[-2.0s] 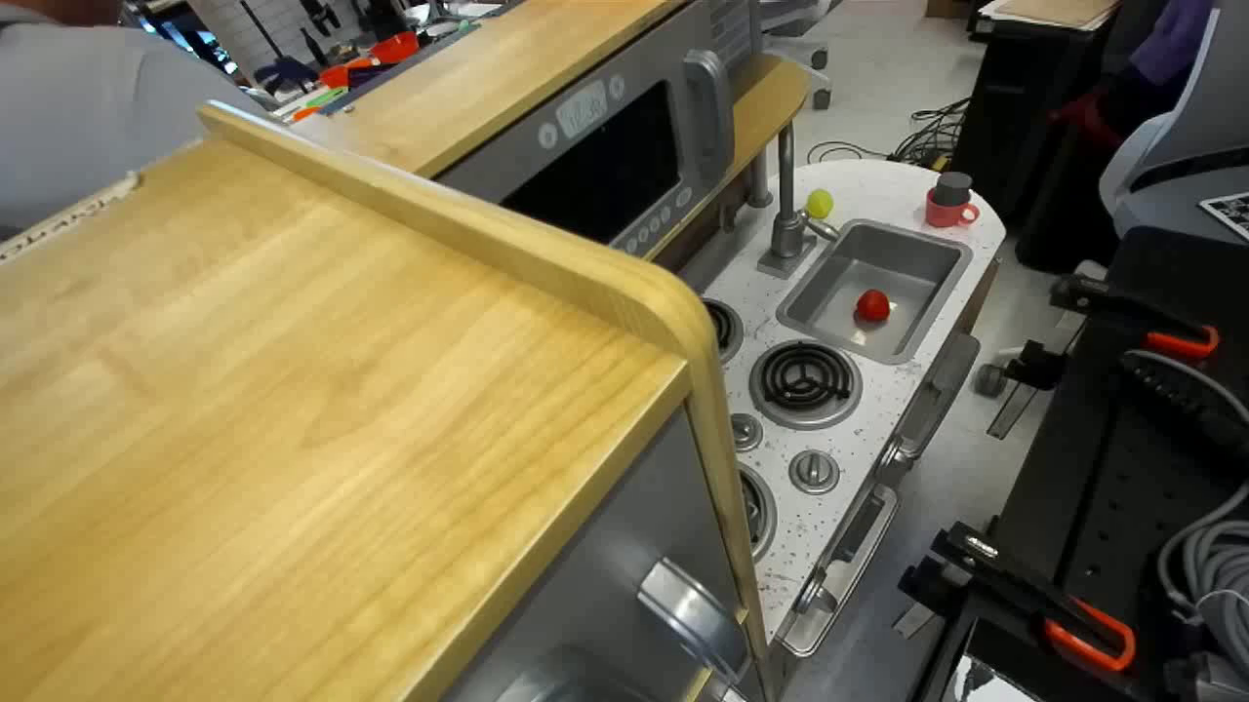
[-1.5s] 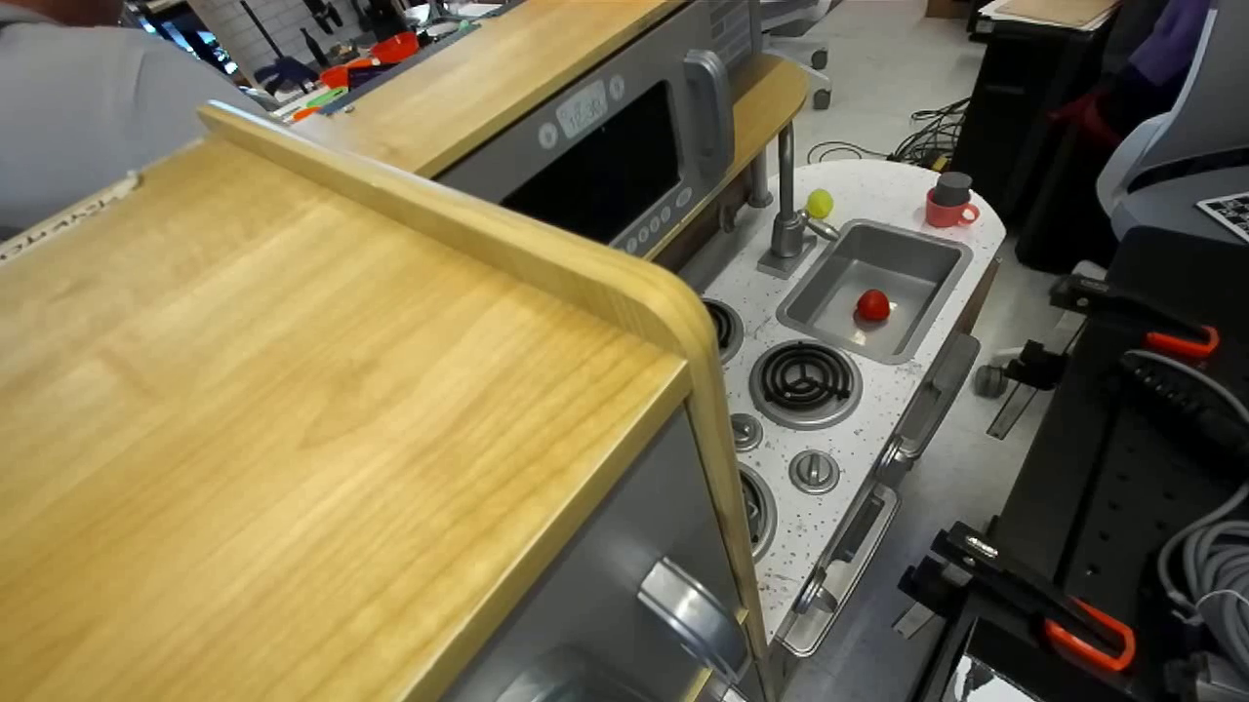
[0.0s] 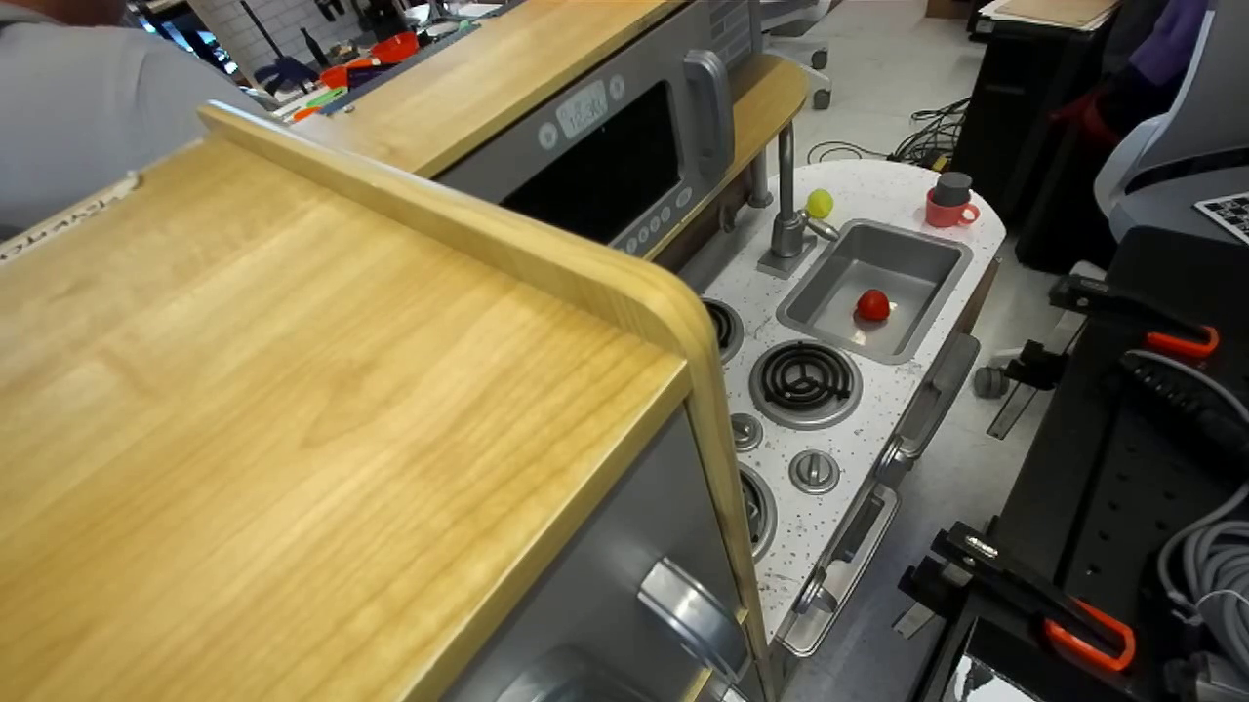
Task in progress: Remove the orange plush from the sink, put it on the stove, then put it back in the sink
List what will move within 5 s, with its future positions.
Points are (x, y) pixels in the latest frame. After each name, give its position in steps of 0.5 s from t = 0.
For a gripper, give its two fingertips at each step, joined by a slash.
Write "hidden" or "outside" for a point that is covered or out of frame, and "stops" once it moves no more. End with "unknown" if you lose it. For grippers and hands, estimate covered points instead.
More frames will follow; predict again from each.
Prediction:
gripper: outside outside (1077, 37)/(1041, 96) (1037, 99)/(997, 154) (999, 159)/(966, 211) (964, 206)/(937, 255) (932, 255)/(907, 301) (907, 271)/(882, 315) (898, 285)/(874, 328) (890, 295)/(871, 328) (875, 299)/(865, 319)

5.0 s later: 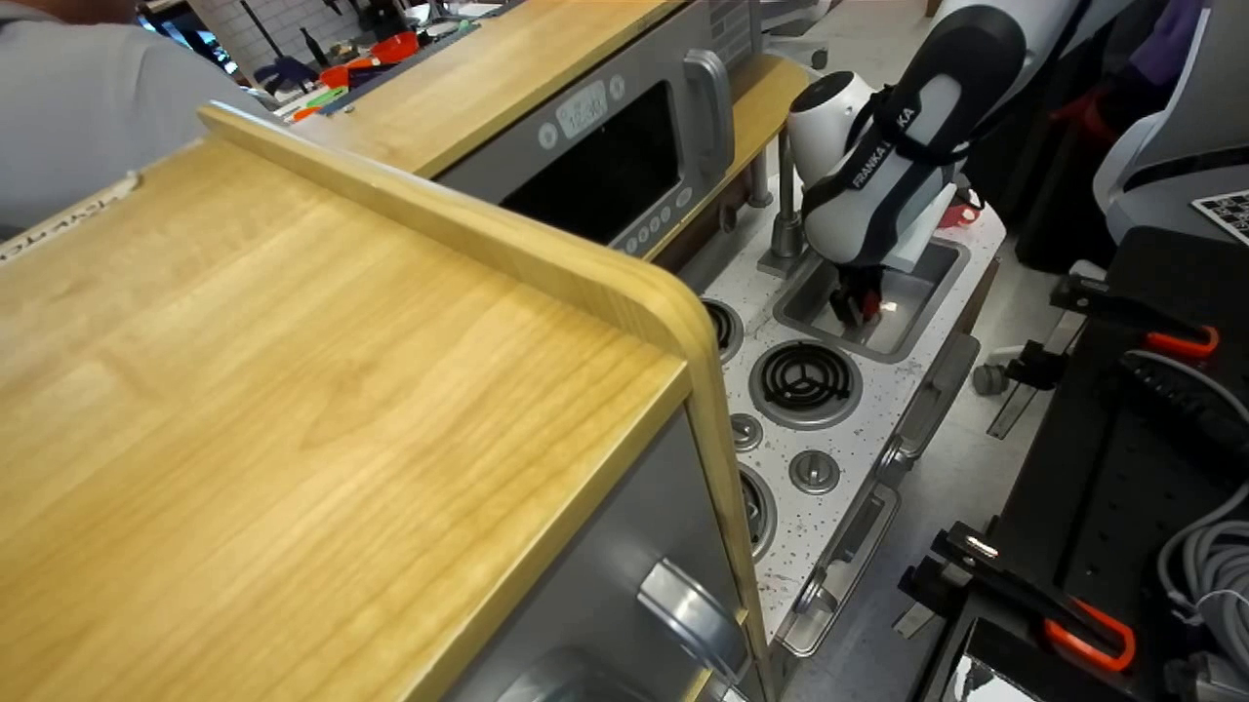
red-orange round plush: (863, 302) (865, 277) (901, 272) (890, 281) (866, 301) (866, 322) (865, 342) (858, 353) (847, 355) (840, 359) (826, 357)
gripper: (875, 299)/(865, 319) (871, 272)/(862, 292) (917, 272)/(908, 294) (896, 279)/(888, 302) (872, 297)/(864, 321) (867, 320)/(860, 345) (866, 347)/(865, 372) (863, 343)/(864, 368) (855, 351)/(857, 376) (846, 351)/(848, 376) (830, 347)/(827, 371)

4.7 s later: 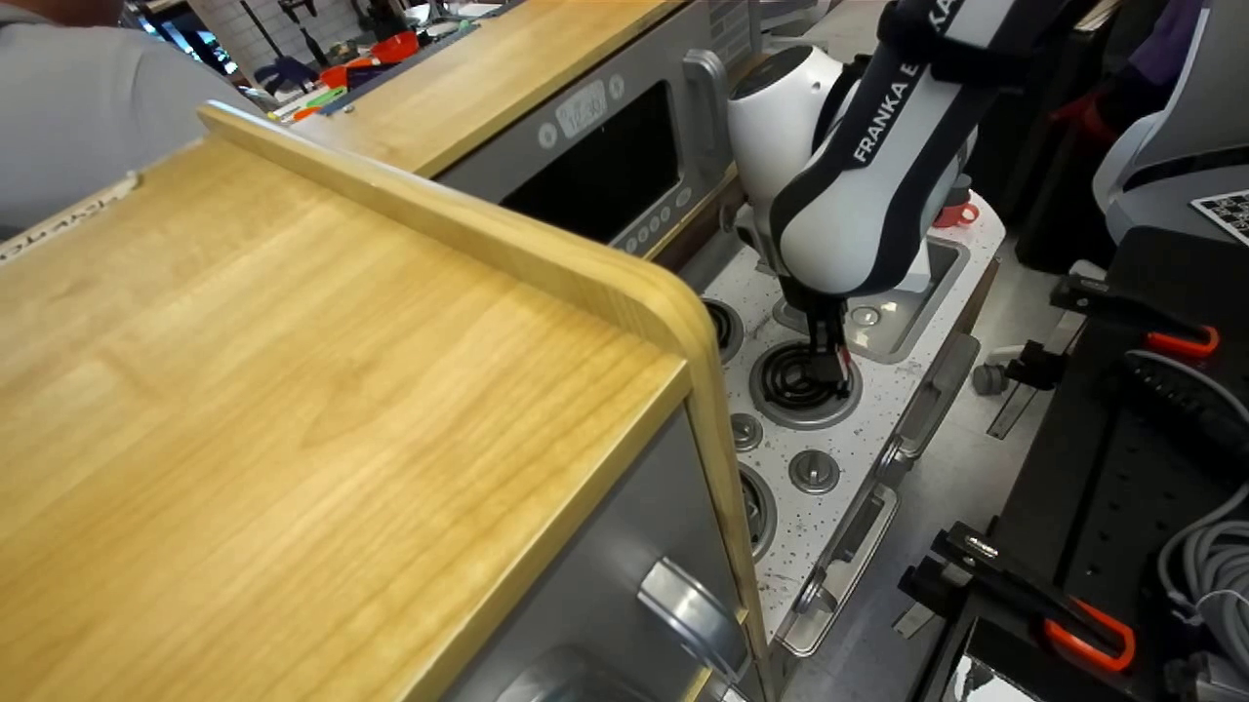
red-orange round plush: (833, 359) (820, 355) (813, 359) (813, 364) (814, 360) (814, 351) (826, 324) (855, 270) (874, 256) (881, 275) (879, 289)
gripper: (839, 349)/(838, 374) (823, 349)/(818, 372) (826, 339)/(816, 380) (824, 326)/(811, 375) (822, 324)/(808, 374) (821, 340)/(812, 370) (830, 325)/(822, 349) (866, 258)/(855, 281) (887, 249)/(875, 272) (894, 270)/(880, 293) (897, 287)/(883, 309)

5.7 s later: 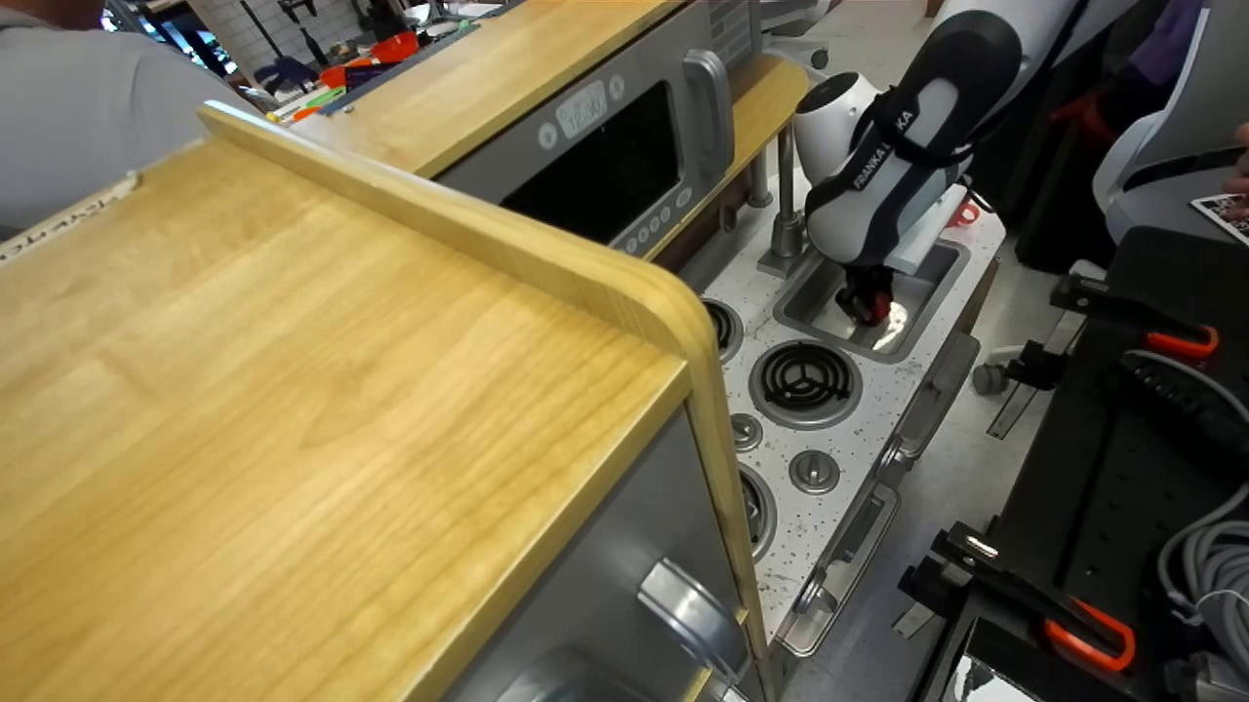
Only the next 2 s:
gripper: (886, 299)/(873, 320) (887, 288)/(863, 327) (886, 254)/(863, 296) (937, 219)/(910, 263) (985, 165)/(957, 212)

